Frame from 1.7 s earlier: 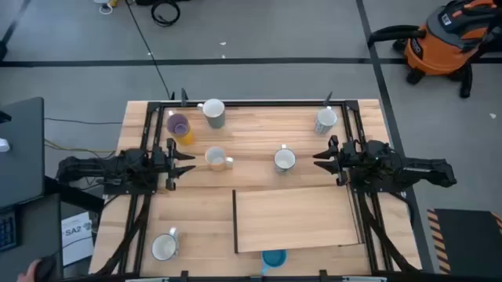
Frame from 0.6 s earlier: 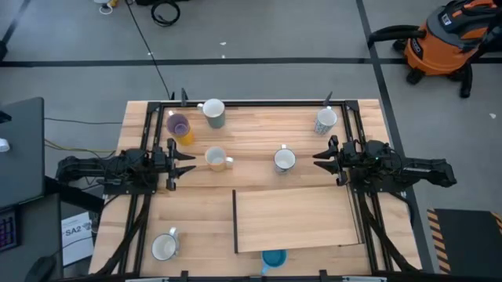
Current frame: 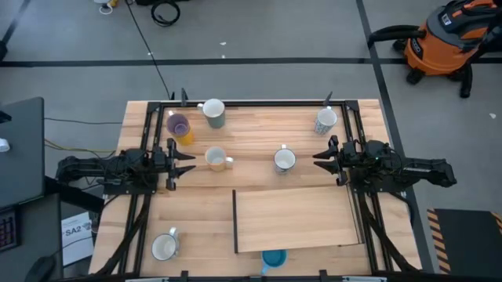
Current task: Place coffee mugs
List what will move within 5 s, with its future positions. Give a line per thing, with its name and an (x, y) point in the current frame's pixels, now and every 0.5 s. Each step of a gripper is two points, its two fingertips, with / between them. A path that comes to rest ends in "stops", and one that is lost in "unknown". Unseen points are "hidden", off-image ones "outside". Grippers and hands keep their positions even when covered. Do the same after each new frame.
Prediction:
robot's left gripper: (196, 158)/(196, 166) (196, 158)/(196, 166) (196, 158)/(196, 166) (195, 149)/(196, 165) (195, 149)/(196, 165) (187, 139)/(186, 154) (176, 126)/(179, 137) (181, 125)/(189, 136) (178, 125)/(189, 135) (178, 126)/(190, 134) (180, 128)/(191, 137)

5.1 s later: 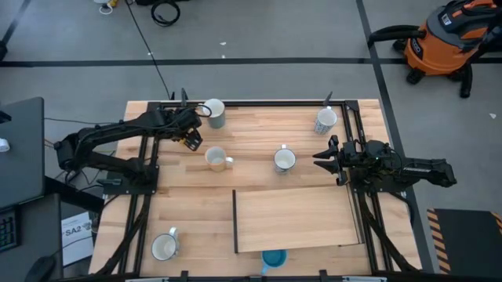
purple mug: hidden hidden hidden hidden hidden (214, 129) (240, 165) (248, 181) (248, 190) (249, 194) hidden
robot's left gripper: (181, 129)/(191, 136) (183, 130)/(188, 134) (184, 130)/(187, 132) (184, 130)/(186, 131) (189, 118)/(191, 119) (208, 127)/(209, 128) (241, 165)/(242, 166) (248, 202)/(248, 203) stops

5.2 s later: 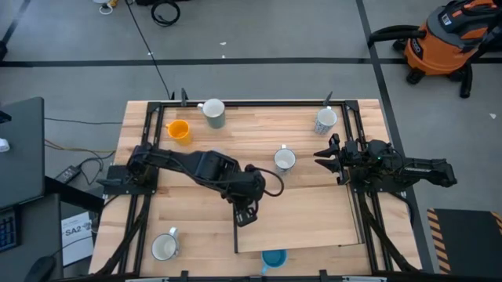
robot's left gripper: (249, 202)/(249, 203) (249, 204)/(250, 205) (250, 204)/(251, 206) (250, 208)/(251, 212) (252, 209)/(253, 213) (253, 207)/(256, 215) (253, 204)/(256, 216) (254, 204)/(257, 216) (244, 195)/(245, 209) (211, 187)/(213, 202) (187, 178)/(190, 191)

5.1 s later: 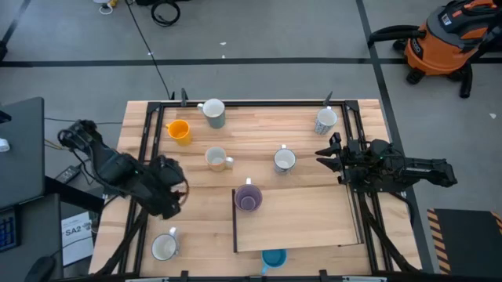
white mug with blue leaf pattern: (166, 246) (166, 246) (166, 246) (166, 246) (166, 246) (166, 246) (171, 244) (176, 250) (180, 261) (218, 230) (264, 190)
robot's left gripper: (183, 182)/(186, 194) (172, 206)/(175, 217) (167, 221)/(169, 232) (164, 229)/(166, 240) (166, 230)/(168, 241) (166, 231)/(169, 239) (167, 236)/(168, 237) (173, 242)/(173, 243) (177, 250)/(178, 251) (215, 219)/(215, 219) (256, 183)/(257, 183)

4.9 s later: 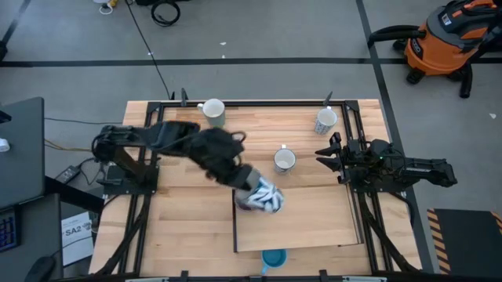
white mug with blue leaf pattern: (260, 192) (278, 181) (275, 178) (272, 175) (275, 178) (278, 183) (275, 182) stops
robot's left gripper: (249, 189)/(250, 189) (265, 179)/(267, 179) (264, 173)/(266, 172) (262, 170)/(263, 170) (262, 176)/(264, 176) (268, 181)/(270, 181) stops
robot's right gripper: (316, 158)/(315, 152) (316, 158)/(315, 152) (316, 158)/(315, 152) (316, 158)/(315, 152) (323, 154)/(321, 148) (322, 161)/(319, 155) (316, 178)/(312, 171) (306, 193)/(302, 187) (300, 197)/(297, 191) stops

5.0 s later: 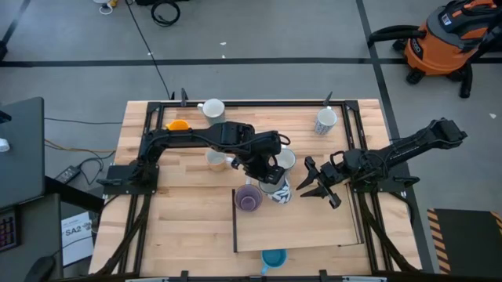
robot's left gripper: (266, 181)/(267, 182) (266, 183)/(268, 183) (267, 183)/(269, 184) (271, 183)/(273, 183) (270, 183)/(272, 184) (270, 183)/(273, 185) (269, 188)/(272, 190) (269, 186)/(274, 189) (269, 184)/(273, 187) (262, 173)/(265, 178) (223, 169)/(224, 177)

